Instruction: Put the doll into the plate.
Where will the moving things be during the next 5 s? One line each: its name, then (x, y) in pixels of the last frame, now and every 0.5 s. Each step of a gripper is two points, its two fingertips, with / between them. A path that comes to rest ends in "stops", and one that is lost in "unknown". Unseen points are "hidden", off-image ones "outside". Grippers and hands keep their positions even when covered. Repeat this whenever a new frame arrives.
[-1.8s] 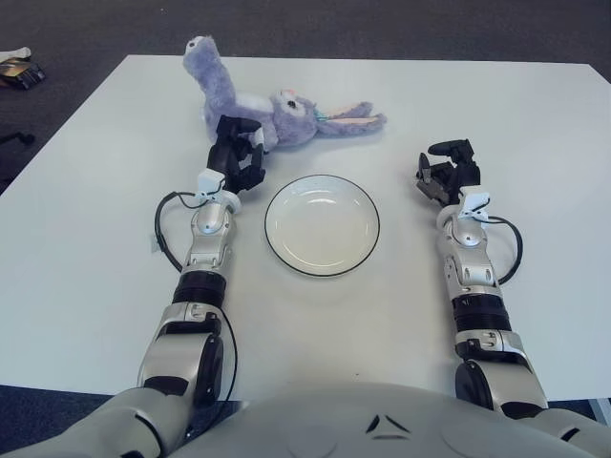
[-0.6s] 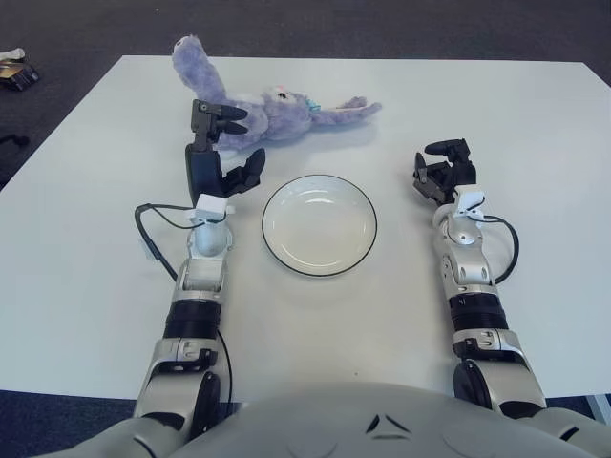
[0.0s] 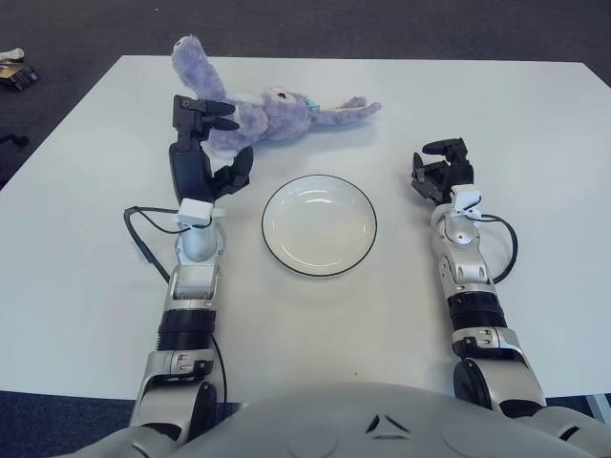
left gripper: (250, 146)/(235, 109) (240, 141)/(228, 103) (239, 129)/(223, 92) (212, 99)/(190, 74) (200, 82)/(165, 54) (206, 76)/(155, 40) (216, 71)/(166, 40) (226, 65)/(185, 47) (225, 71)/(191, 57) (222, 76)/(185, 60) (218, 75)/(172, 58)
right gripper: (415, 153)/(422, 150) (412, 153)/(419, 150) (411, 152)/(417, 149) (409, 151)/(414, 147) (406, 151)/(411, 147) stops

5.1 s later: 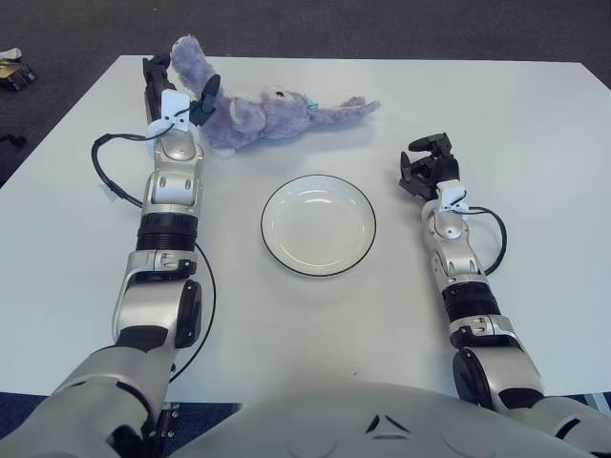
purple plush rabbit doll: (259, 107) (259, 107) (259, 107) (259, 107) (260, 107) (261, 107) (263, 108) (265, 108) (273, 111) (283, 115) (292, 120)
left gripper: (217, 74)/(169, 57) (207, 69)/(142, 53) (207, 62)/(144, 53) (213, 66)/(160, 60) (221, 64)/(174, 62) (228, 68)/(186, 66) (234, 73)/(191, 66) (239, 78)/(196, 67) (242, 80)/(201, 63) (244, 81)/(206, 57) (249, 85)/(215, 55)

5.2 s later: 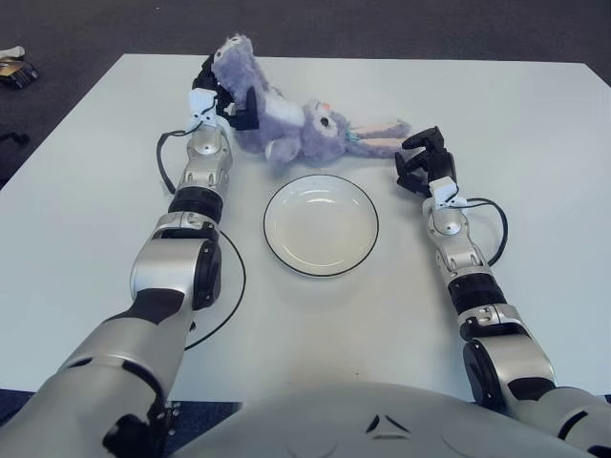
purple plush rabbit doll: (296, 122) (306, 130) (315, 135) (326, 136) (334, 135) (341, 134) (346, 133) (350, 133) (353, 132) stops
left gripper: (252, 87)/(220, 54) (261, 97)/(229, 61) (269, 107)/(237, 71) (284, 111)/(251, 74) (296, 110)/(262, 74) (306, 108)/(272, 73) (311, 107)/(277, 73) (316, 106)/(283, 73) (317, 105)/(284, 73) (314, 101)/(282, 75) (312, 95)/(283, 80)
right gripper: (397, 153)/(402, 146) (399, 154)/(405, 148) (401, 149)/(409, 142) (405, 134)/(415, 126) (402, 135)/(409, 112) (396, 139)/(401, 97) (395, 146)/(396, 99) (394, 152)/(391, 100) (395, 161)/(389, 105) (392, 169)/(384, 110) (393, 174)/(385, 111)

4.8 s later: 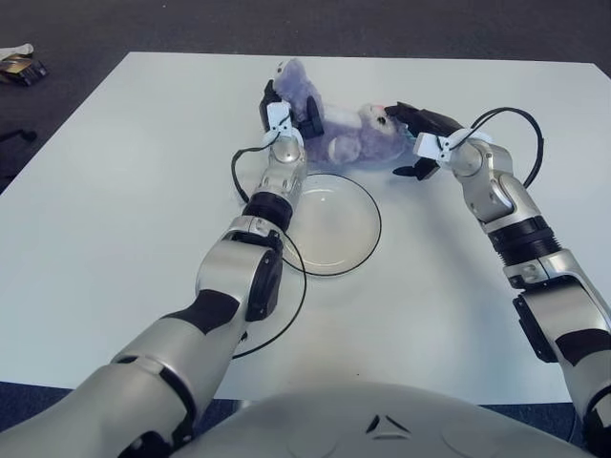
purple plush rabbit doll: (351, 127) (358, 128) (363, 127) (364, 126) (366, 125) (366, 124) (366, 125) (365, 125) (364, 128) (361, 128) (354, 120)
left gripper: (311, 96)/(281, 78) (314, 93)/(286, 82) (317, 92)/(290, 84) (318, 90)/(292, 82) (320, 88)/(293, 81) (321, 87)/(294, 80) (321, 86)/(294, 80) (321, 86)/(294, 79) (321, 91)/(294, 77) (317, 96)/(289, 70) (307, 94)/(278, 57)
right gripper: (392, 172)/(384, 110) (394, 177)/(388, 113) (395, 172)/(389, 114) (395, 168)/(391, 112) (395, 165)/(394, 111) (394, 163)/(396, 112) (392, 163)/(395, 114) (389, 162)/(394, 116) (390, 165)/(394, 118) (392, 164)/(393, 113) (392, 157)/(388, 101)

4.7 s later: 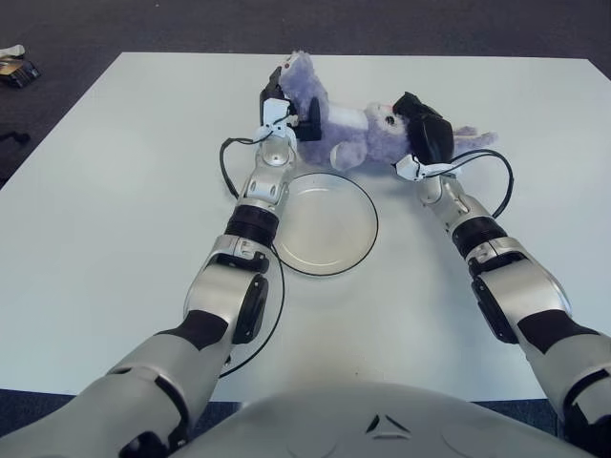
purple plush rabbit doll: (359, 127) (350, 115) (340, 106) (330, 110) (322, 123) (320, 139) (320, 158) (322, 174) (324, 186) (327, 193) (329, 198)
left gripper: (315, 97)/(286, 66) (302, 93)/(273, 52) (288, 90)/(258, 41) (272, 100)/(240, 47) (261, 116)/(231, 56) (255, 137)/(229, 72) (252, 159)/(230, 94) (254, 176)/(233, 112) (255, 187)/(236, 125) (257, 195)/(237, 135) (251, 201)/(233, 144)
right gripper: (392, 163)/(391, 110) (391, 153)/(386, 94) (390, 145)/(380, 82) (387, 150)/(373, 83) (385, 163)/(368, 95) (384, 178)/(365, 110) (384, 197)/(365, 130) (386, 210)/(365, 144) (389, 220)/(368, 154) (392, 228)/(370, 160) (394, 233)/(372, 164)

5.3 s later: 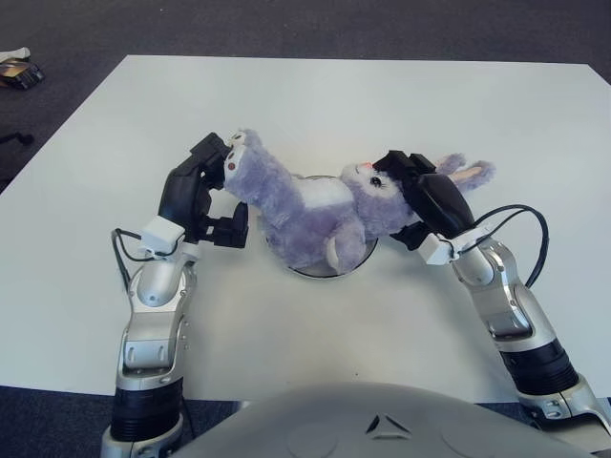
left gripper: (243, 202)/(229, 148) (233, 202)/(220, 141) (223, 202)/(212, 134) (208, 192)/(204, 127) (192, 175)/(198, 119) (187, 161)/(196, 113) (183, 150)/(195, 108) (185, 135)/(194, 101) (194, 129)/(201, 100) (202, 129)/(209, 105) (209, 131)/(217, 117)
right gripper: (391, 235)/(373, 166) (395, 231)/(376, 162) (399, 227)/(379, 158) (406, 221)/(388, 152) (418, 211)/(402, 142) (435, 195)/(419, 128) (451, 179)/(433, 114) (462, 153)/(444, 102) (463, 131)/(453, 96) (475, 120)/(473, 101) (487, 110)/(488, 104)

